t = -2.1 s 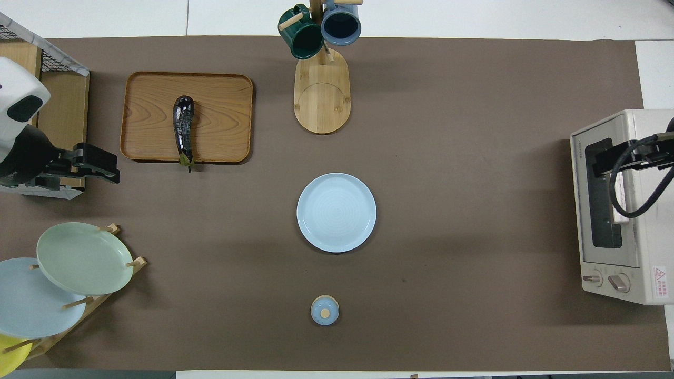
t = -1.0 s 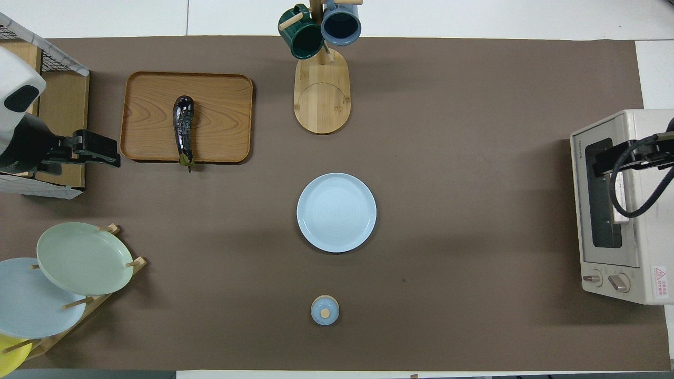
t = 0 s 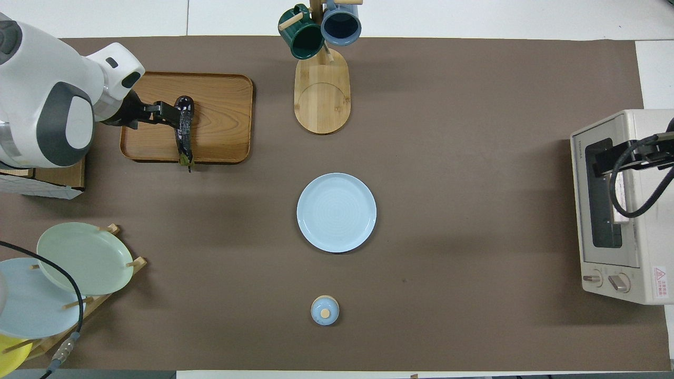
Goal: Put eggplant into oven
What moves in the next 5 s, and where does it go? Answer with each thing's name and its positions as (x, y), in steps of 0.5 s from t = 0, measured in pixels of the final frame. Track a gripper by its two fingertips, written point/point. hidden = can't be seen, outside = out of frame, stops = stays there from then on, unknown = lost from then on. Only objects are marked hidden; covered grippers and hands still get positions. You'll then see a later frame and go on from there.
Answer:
dark purple eggplant: (184, 131) (184, 131) (184, 131) (186, 131) (184, 131) (252, 185) (311, 224) (337, 231) (338, 232) (326, 229) (332, 227)
robot's left gripper: (178, 122)/(141, 121) (199, 116)/(164, 113) (200, 119)/(168, 116) (191, 117)/(176, 115) (194, 121)/(176, 121) (255, 159)/(236, 161) (324, 208)/(306, 208) (343, 214)/(327, 214) (346, 208)/(320, 208) (305, 173)/(264, 177) (198, 146)/(152, 152)
robot's right gripper: (658, 163)/(600, 170) (658, 163)/(600, 170) (658, 163)/(600, 170) (658, 163)/(600, 170) (658, 163)/(600, 170) (657, 165)/(599, 172) (628, 174)/(613, 176) (635, 195)/(634, 195) (631, 201)/(630, 201) (628, 200)/(627, 200) (622, 199)/(621, 199)

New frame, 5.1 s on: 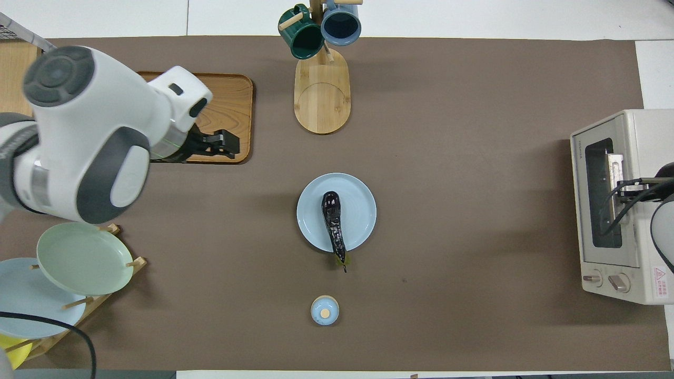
oven door with glass window: (606, 193) (604, 193) (582, 194) (559, 195) (551, 197) stops
robot's left gripper: (178, 147)/(131, 153) (146, 174)/(93, 181) (146, 175)/(93, 181) (136, 178)/(81, 184) (134, 175)/(78, 181) (135, 175)/(79, 181) (130, 174)/(75, 180) (131, 174)/(75, 180) (130, 172)/(74, 177) stops
robot's right gripper: (622, 199)/(621, 199) (611, 198)/(611, 198) (550, 192)/(549, 192) (523, 184)/(522, 184) (502, 187)/(502, 187) (494, 179)/(494, 179) (459, 174)/(451, 175) (388, 184)/(367, 184) (308, 207)/(289, 206) (307, 213)/(289, 213) (307, 220)/(291, 220)

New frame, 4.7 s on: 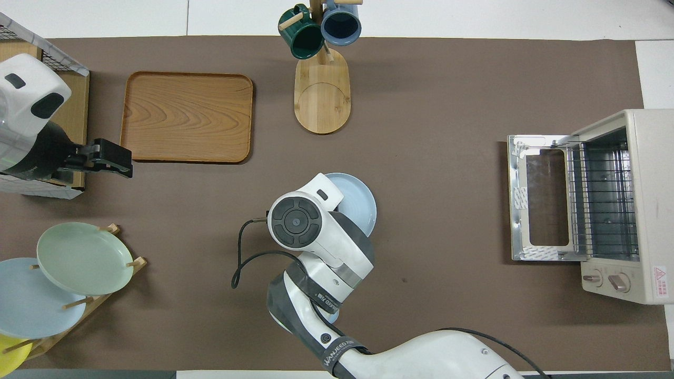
dark purple eggplant: hidden hidden hidden hidden (363, 221) (416, 197) hidden hidden hidden hidden hidden
light blue plate: (336, 213) (336, 213) (336, 213) (342, 213) (365, 209) (405, 186) hidden (598, 181) (598, 181) (595, 182) (609, 185)
robot's right gripper: (309, 215)/(291, 215) (308, 220)/(292, 221) (307, 221)/(295, 222) (306, 220)/(303, 220) (343, 202)/(342, 202) (460, 181)/(459, 181) (539, 194)/(538, 195) (565, 196)/(564, 197) (565, 199)/(562, 200) (565, 190)/(556, 192) (511, 182)/(511, 182)

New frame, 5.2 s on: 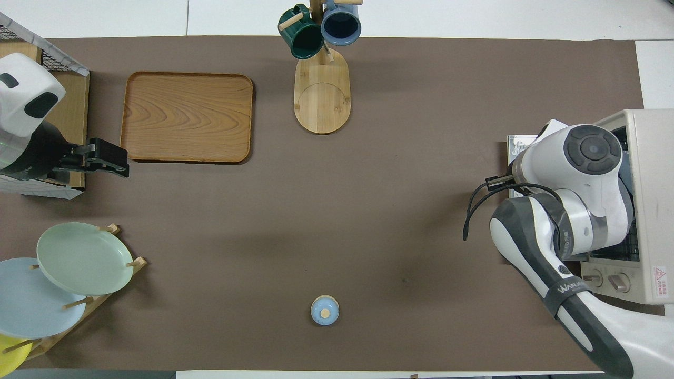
light blue plate: (615, 186) (615, 186) (615, 186) hidden hidden hidden (630, 187) stops
oven door with glass window: (546, 198) (546, 198) (546, 198) hidden hidden (597, 193) (605, 193) stops
robot's right gripper: (503, 184)/(503, 184) (495, 192)/(495, 192) (500, 195)/(500, 195) (511, 192)/(510, 192) (571, 179)/(570, 180) (607, 189)/(606, 189) (632, 179)/(629, 179) (646, 166)/(604, 175) (657, 162)/(601, 173) (672, 174)/(615, 184) outside/(618, 183)

